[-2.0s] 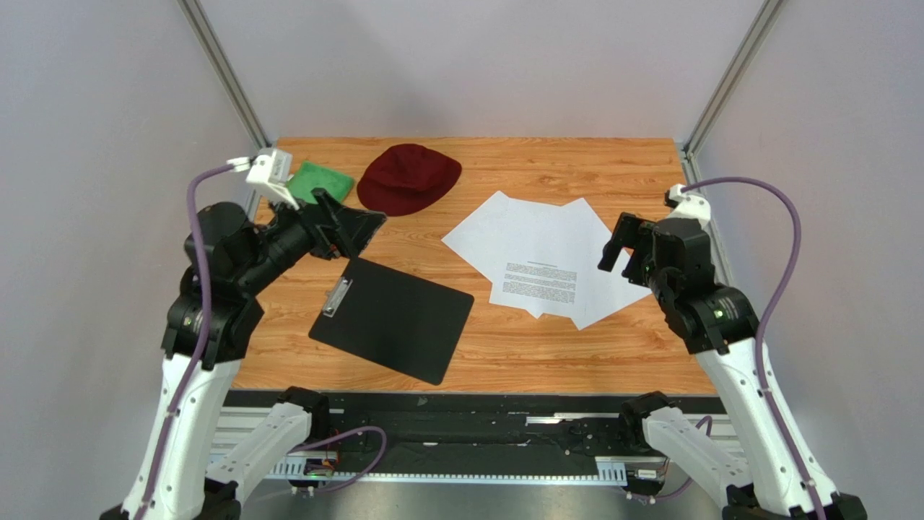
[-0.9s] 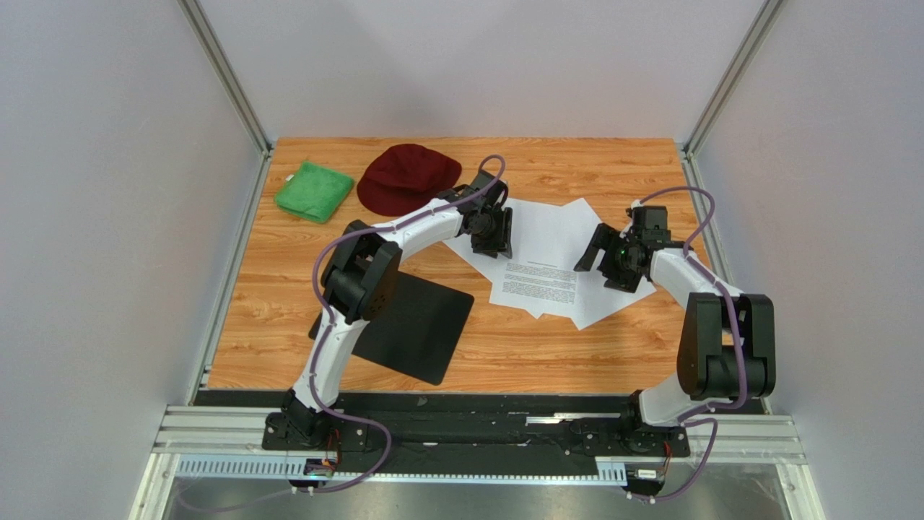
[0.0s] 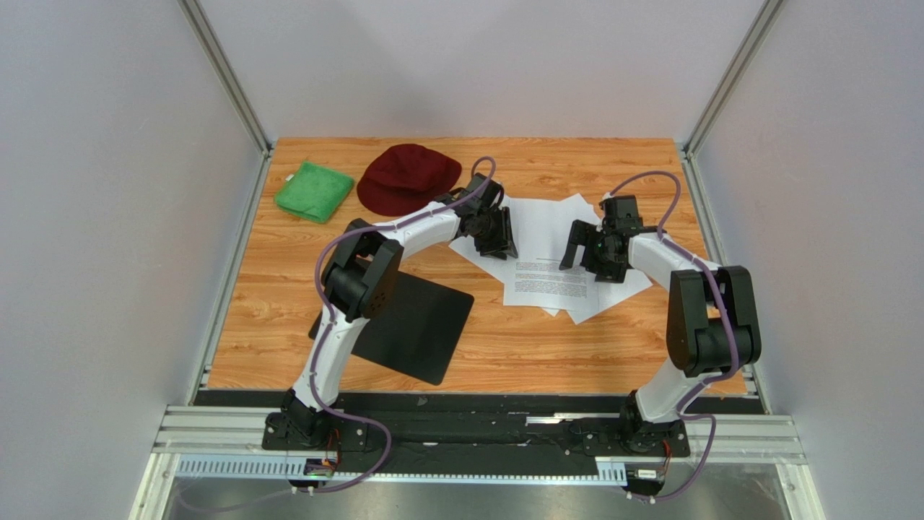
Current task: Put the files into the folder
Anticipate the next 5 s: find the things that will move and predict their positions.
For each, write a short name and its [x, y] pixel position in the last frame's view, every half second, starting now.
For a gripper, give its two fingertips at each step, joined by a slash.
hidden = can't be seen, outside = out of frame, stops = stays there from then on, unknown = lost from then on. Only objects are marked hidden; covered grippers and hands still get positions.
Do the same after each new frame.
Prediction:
printed paper sheet: [547, 254] [547, 253] [543, 247] [543, 243] [541, 241] [540, 241] [537, 238] [543, 247] [546, 250] stops
robot's right gripper: [563, 267]/[596, 278] [559, 269]/[594, 275] [542, 255]/[575, 264] [533, 245]/[557, 261] [531, 243]/[553, 256] [531, 241]/[549, 255] [529, 234]/[543, 250] [538, 238]/[559, 250] [545, 258]/[566, 270] [560, 265]/[575, 275] [571, 271]/[579, 280]

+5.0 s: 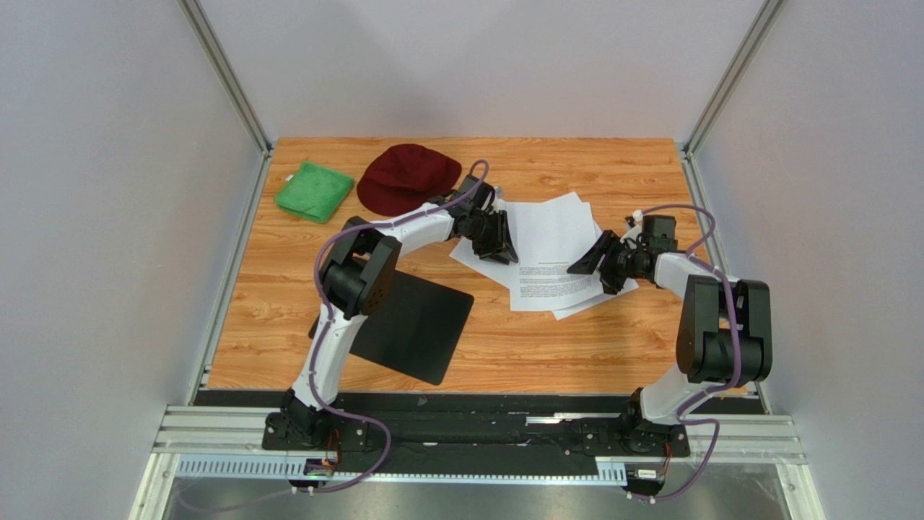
printed paper sheet: [552, 254] [523, 262] [442, 308] [424, 330] [427, 329] [429, 326] [430, 320] [442, 307] stops
black clipboard: [393, 319] [393, 319] [393, 319] [393, 319] [393, 319] [392, 319] [404, 314] [427, 307] stops
robot's left gripper: [509, 262]/[517, 260] [460, 234]/[483, 228] [290, 253]/[320, 234] [312, 282]/[339, 275] [321, 285]/[340, 286] [325, 292]/[342, 294] [336, 295]/[343, 295] [360, 298]/[375, 295] stops
robot's right gripper: [569, 270]/[581, 281] [551, 252]/[551, 252] [446, 301]/[446, 301] [469, 337]/[469, 337] [470, 316]/[470, 316] [474, 315]/[474, 315] [476, 311]/[476, 311] [484, 291]/[484, 291] stops

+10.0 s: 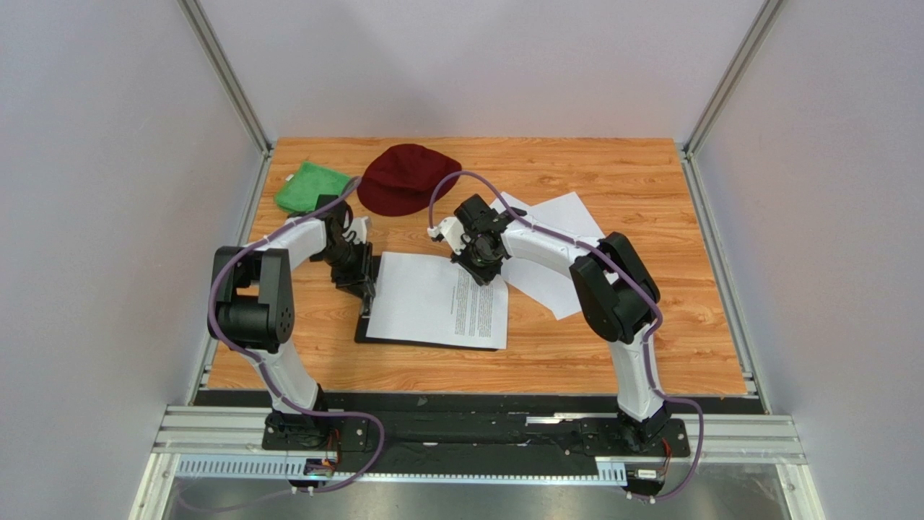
printed paper sheet: [439, 299] [427, 305] stops
robot's left gripper: [364, 295]/[372, 294] [362, 296]/[370, 295] [359, 296]/[368, 296] [359, 297]/[368, 297] [358, 297]/[367, 297] [356, 297]/[365, 297] [335, 283]/[371, 283] [414, 283]/[439, 282] [512, 237]/[528, 233] [509, 247]/[525, 241] [510, 248]/[525, 242]
robot's right gripper: [480, 284]/[480, 284] [473, 287]/[473, 287] [465, 291]/[465, 291] [466, 286]/[466, 286] [465, 287]/[466, 285] [461, 288]/[466, 280] [453, 286]/[470, 263] [548, 235]/[579, 238] [583, 250]/[609, 266] [569, 254]/[595, 268] [567, 260]/[592, 274]

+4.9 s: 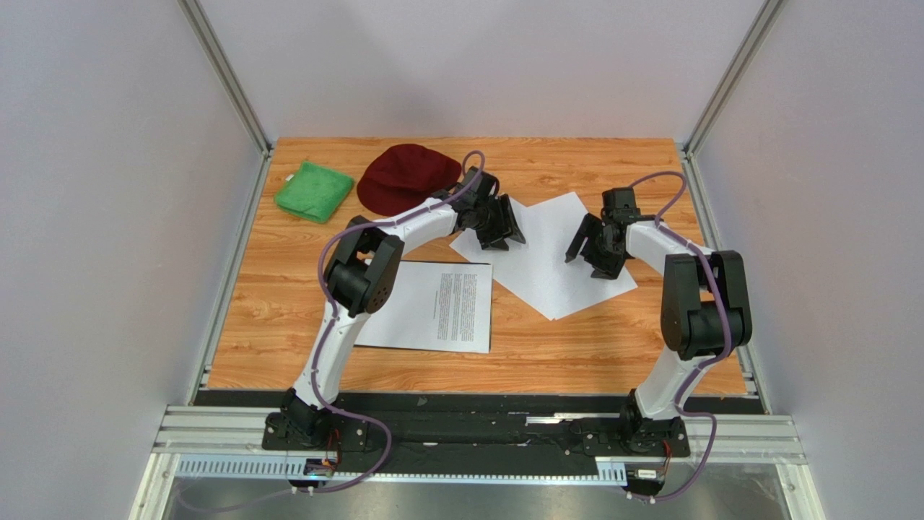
blank paper sheet: [527, 254] [525, 254] [525, 250] [528, 246] [530, 249] [532, 254] [534, 251] [550, 246] [512, 208] [428, 258] [433, 305]
robot's left gripper: [510, 248]/[525, 242] [511, 249]/[526, 243] [511, 251]/[527, 244] [516, 254]/[531, 247] [518, 257]/[533, 249] [519, 257]/[534, 249] [519, 257]/[534, 249] [519, 254]/[542, 246] [392, 189]/[423, 183] [314, 276]/[341, 264] [343, 286]/[373, 286]
robot's right gripper: [568, 260]/[593, 274] [556, 254]/[580, 269] [542, 242]/[562, 260] [539, 249]/[552, 273] [549, 251]/[557, 278] [546, 259]/[551, 288] [558, 265]/[564, 286] [575, 284]/[575, 284] [563, 163]/[563, 163] [432, 226]/[432, 226] [479, 284]/[479, 284]

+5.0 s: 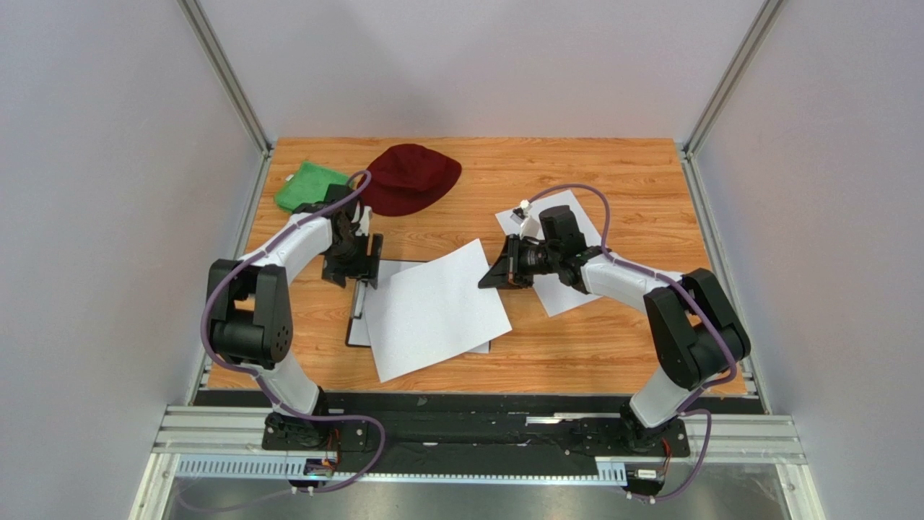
printed paper sheet: [422, 306] [422, 306] [422, 306] [422, 306] [424, 306] [432, 308] [436, 305] [435, 300] stops
blank paper sheet: [435, 309] [445, 301] [439, 300] [439, 300] [435, 295] [439, 290] stops
robot's left gripper: [345, 285]/[374, 286] [349, 288]/[372, 289] [351, 295]/[368, 296] [356, 297]/[365, 298] [359, 299]/[367, 299] [366, 300]/[374, 300] stops
robot's right gripper: [480, 283]/[480, 283] [498, 282]/[498, 282] [489, 282]/[489, 282] [490, 282]/[490, 282] [491, 281]/[491, 281] [494, 280]/[494, 280] [498, 286]/[498, 286] [489, 285]/[489, 285] [493, 295]/[493, 295] [495, 292]/[495, 292] [500, 288]/[500, 288]

